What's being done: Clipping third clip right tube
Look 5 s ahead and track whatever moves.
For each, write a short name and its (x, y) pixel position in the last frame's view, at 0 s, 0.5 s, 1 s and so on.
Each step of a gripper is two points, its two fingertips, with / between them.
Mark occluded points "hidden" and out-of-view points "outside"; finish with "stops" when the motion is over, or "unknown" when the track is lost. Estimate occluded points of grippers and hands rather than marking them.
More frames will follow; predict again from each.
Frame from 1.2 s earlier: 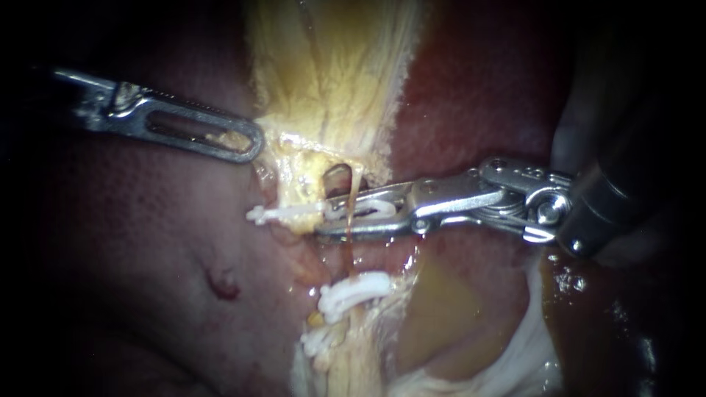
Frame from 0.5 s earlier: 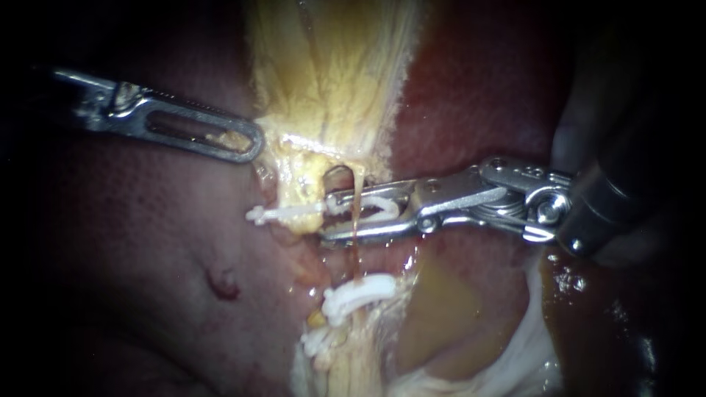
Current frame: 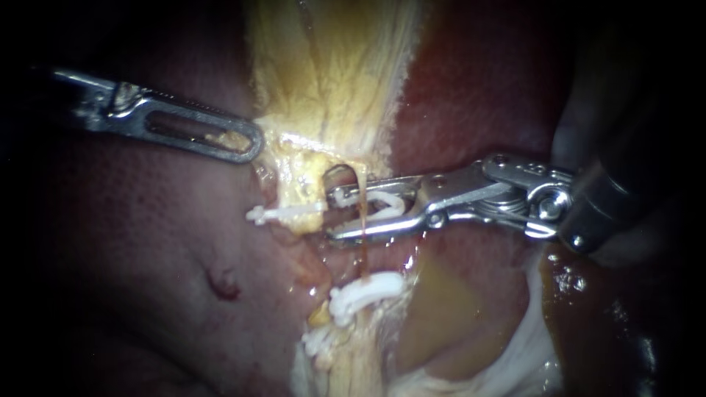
white surgical clip: (370, 211) (394, 206) (404, 211) (414, 216) (405, 219) (378, 220) (372, 222) (372, 226) stops
right gripper: (329, 195)/(328, 238) (353, 191)/(356, 234) (363, 193)/(368, 240) (373, 196)/(380, 246) (365, 199)/(373, 249) (338, 200)/(346, 251) (330, 201)/(337, 256) (328, 204)/(336, 262) (327, 206)/(338, 268) (325, 205)/(336, 267) (321, 206)/(331, 265)

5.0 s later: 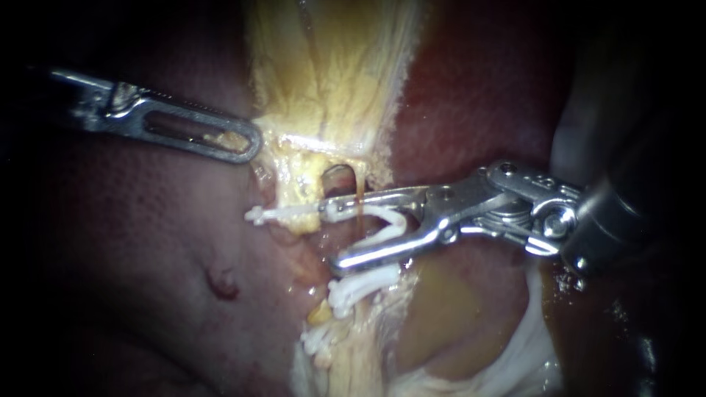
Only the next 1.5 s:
white surgical clip: (370, 228) (367, 225) (364, 215) (362, 207)
right gripper: (321, 206)/(331, 265) (319, 210)/(327, 255) (315, 206)/(319, 235) (312, 204)/(312, 218)

